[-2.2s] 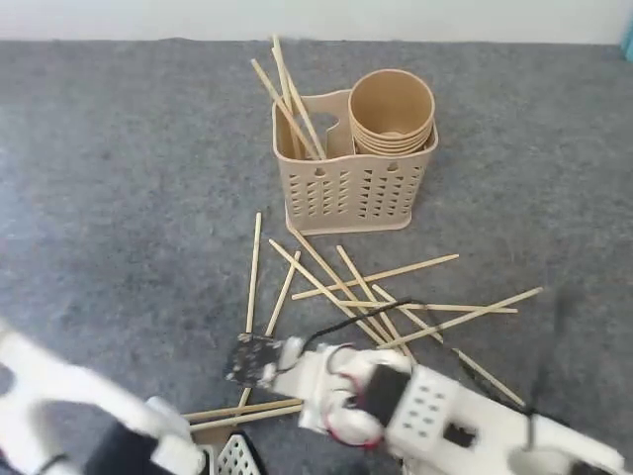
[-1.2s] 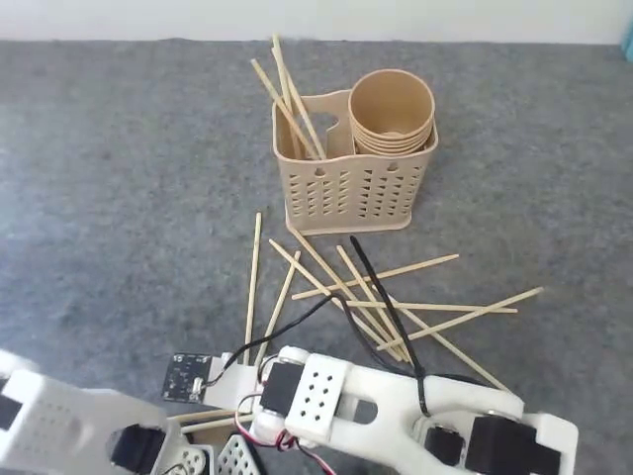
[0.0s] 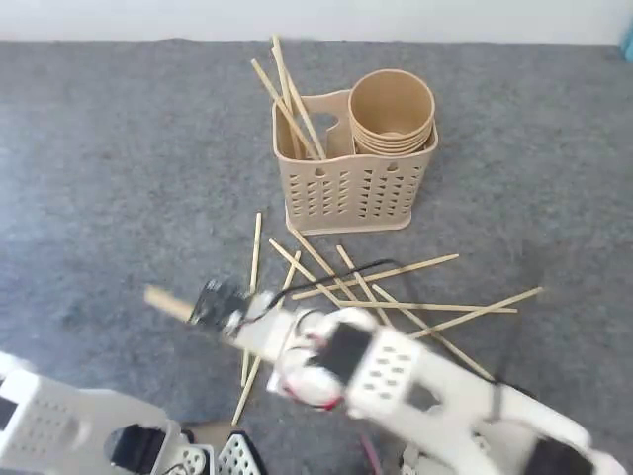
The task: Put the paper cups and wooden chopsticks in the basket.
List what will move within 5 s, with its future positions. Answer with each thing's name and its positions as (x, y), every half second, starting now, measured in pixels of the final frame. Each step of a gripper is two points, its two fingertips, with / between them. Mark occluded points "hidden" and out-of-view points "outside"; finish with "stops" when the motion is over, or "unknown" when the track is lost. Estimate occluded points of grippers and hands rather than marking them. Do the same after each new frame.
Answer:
wooden chopstick: (243, 334) (271, 256) (307, 185) (342, 113) (341, 78) (335, 86) (316, 107) (300, 113) stops
wooden chopstick: (241, 342) (272, 262) (310, 188) (348, 115) (346, 79) (344, 90) (344, 113) stops
left gripper: outside outside outside (111, 216)/(156, 200) (159, 232)/(216, 221) (185, 242)/(248, 234) (201, 242)/(265, 239) (215, 250)/(274, 251) (224, 263)/(267, 265) (230, 267)/(259, 270) (238, 268)/(254, 271)
right gripper: (257, 350)/(261, 340) (277, 271)/(287, 263) (304, 197)/(320, 192) (331, 123)/(354, 120) (330, 98)/(350, 95) (328, 99)/(348, 95) (342, 109)/(366, 101) (381, 153)/(407, 147) (431, 216)/(455, 216) (446, 238)/(468, 241) (444, 248)/(465, 251)

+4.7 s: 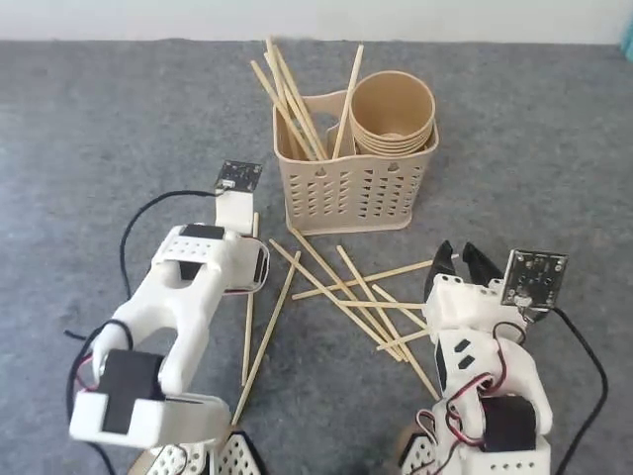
wooden chopstick: (250, 299) (238, 299) (204, 242) (198, 173) (235, 90) (288, 61) (299, 93) (312, 107) (330, 108) (348, 109) (348, 109)
left gripper: (233, 267)/(259, 271) (241, 269)/(252, 271) (203, 217)/(213, 217) (188, 150)/(200, 148) (213, 66)/(228, 62) (268, 31)/(280, 28) (288, 65)/(308, 66) (283, 131)/(309, 136) (266, 217)/(293, 225) (249, 302)/(277, 314) (251, 306)/(278, 319)
right gripper: (446, 240)/(468, 243) (442, 252)/(463, 255) (437, 254)/(459, 256) (434, 254)/(456, 256) (434, 254)/(456, 256) (434, 254)/(456, 256) (434, 254)/(456, 256) (441, 255)/(463, 258) (454, 255)/(474, 260) (466, 255)/(486, 262) (478, 277)/(497, 286)

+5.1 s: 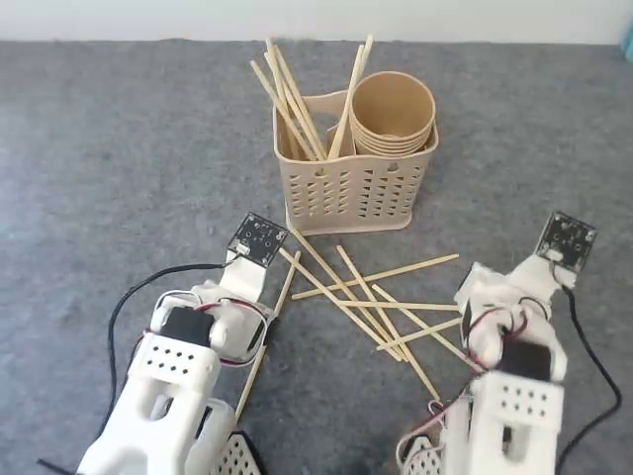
wooden chopstick: (267, 337) (267, 337) (262, 330) (257, 311) (210, 265) (202, 139) (238, 71) (271, 71) (303, 71) (305, 104) (308, 123)
wooden chopstick: (335, 300) (335, 300) (335, 300) (336, 300) (321, 307) stops
left gripper: (251, 307)/(278, 320) (260, 311)/(293, 323) (262, 315)/(273, 319) (256, 300)/(266, 305) (215, 245)/(225, 250) (195, 122)/(208, 119) (207, 19)/(219, 17) (251, 35)/(263, 34) (296, 51)/(307, 51) (293, 84)/(318, 86) (261, 96)/(310, 102)
right gripper: (481, 281)/(500, 291) (485, 285)/(502, 297) (485, 285)/(502, 297) (485, 285)/(502, 297) (485, 285)/(502, 297) (487, 285)/(504, 298) (504, 285)/(522, 302) (508, 286)/(525, 302) (512, 287)/(528, 302) (514, 288)/(527, 301) (515, 289)/(524, 298)

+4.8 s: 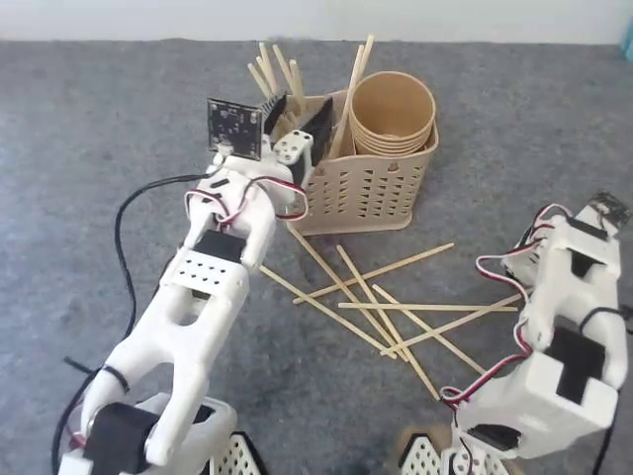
wooden chopstick: (462, 321) (466, 336) (494, 250) (523, 164) (442, 67) (364, 63) (348, 102) (345, 112) stops
wooden chopstick: (321, 307) (321, 307) (321, 307) (321, 307) (321, 307) (321, 307) (321, 307) (321, 307) (310, 315) (259, 334) (236, 287)
left gripper: (286, 93)/(331, 97) (223, 101)/(279, 109) (239, 163)/(290, 173) (256, 225)/(301, 237) (270, 255)/(313, 266) (275, 262)/(316, 268) (265, 266)/(306, 269) (257, 269)/(292, 270) (255, 270)/(280, 270) (250, 260)/(260, 259) (218, 214)/(228, 212)
right gripper: (516, 289)/(526, 300) (514, 288)/(521, 296) (554, 192)/(564, 197) (593, 96)/(606, 99) (488, 23)/(501, 24) (383, 0)/(398, 1) (370, 8)/(390, 10) (418, 88)/(440, 90) (482, 199)/(506, 201) (492, 253)/(517, 255) (472, 296)/(496, 299)

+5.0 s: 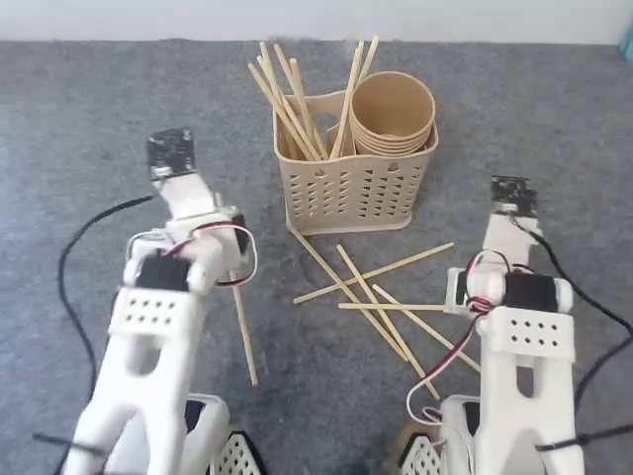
wooden chopstick: (236, 287) (209, 168) (241, 99) (285, 76) (291, 61) (290, 39) (300, 54) (299, 94) (298, 111) stops
left gripper: (218, 214)/(228, 212) (178, 109)/(190, 105) (214, 32)/(228, 29) (270, 3)/(284, 2) (278, 0)/(293, 0) (259, 0)/(275, 0) (288, 0)/(303, 0) (285, 0)/(343, 0) (196, 10)/(254, 10) (151, 170)/(185, 165) (158, 191)/(190, 187)
right gripper: (472, 296)/(496, 299) (486, 299)/(504, 313) (492, 301)/(507, 320) (493, 302)/(507, 322) (493, 302)/(507, 322) (493, 302)/(507, 322) (494, 302)/(509, 322) (494, 302)/(509, 322) (504, 301)/(519, 320) (507, 301)/(521, 317) (507, 300)/(518, 313)

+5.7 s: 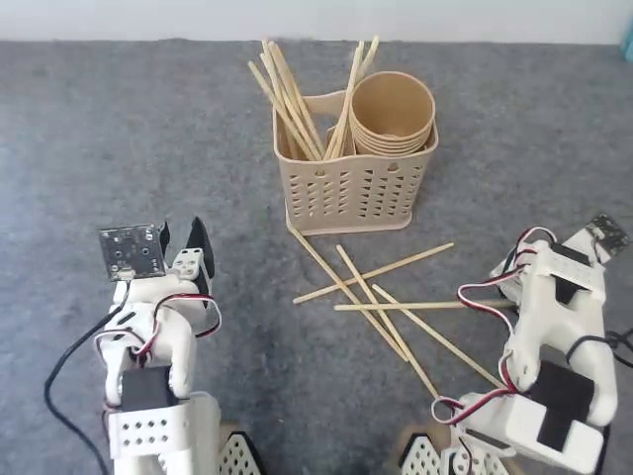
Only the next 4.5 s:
wooden chopstick: (424, 306) (448, 335) (487, 319) (570, 207) (567, 89) (467, 25) (392, 14) (354, 75) (345, 103) (345, 103)
left gripper: (166, 220)/(197, 217) (169, 223)/(200, 220) (176, 226)/(207, 223) (204, 232)/(235, 231) (219, 235)/(248, 236) (238, 241)/(267, 243) (253, 242)/(282, 245) (280, 260)/(308, 264) (287, 263)/(315, 265) (308, 265)/(340, 267)
right gripper: (507, 298)/(514, 308) (522, 296)/(529, 304) (553, 270)/(560, 277) (625, 165)/(631, 173) (614, 55)/(616, 62) (522, 16)/(533, 18) (427, 0)/(440, 0) (366, 32)/(378, 34) (348, 61)/(372, 59) (466, 93)/(491, 97)

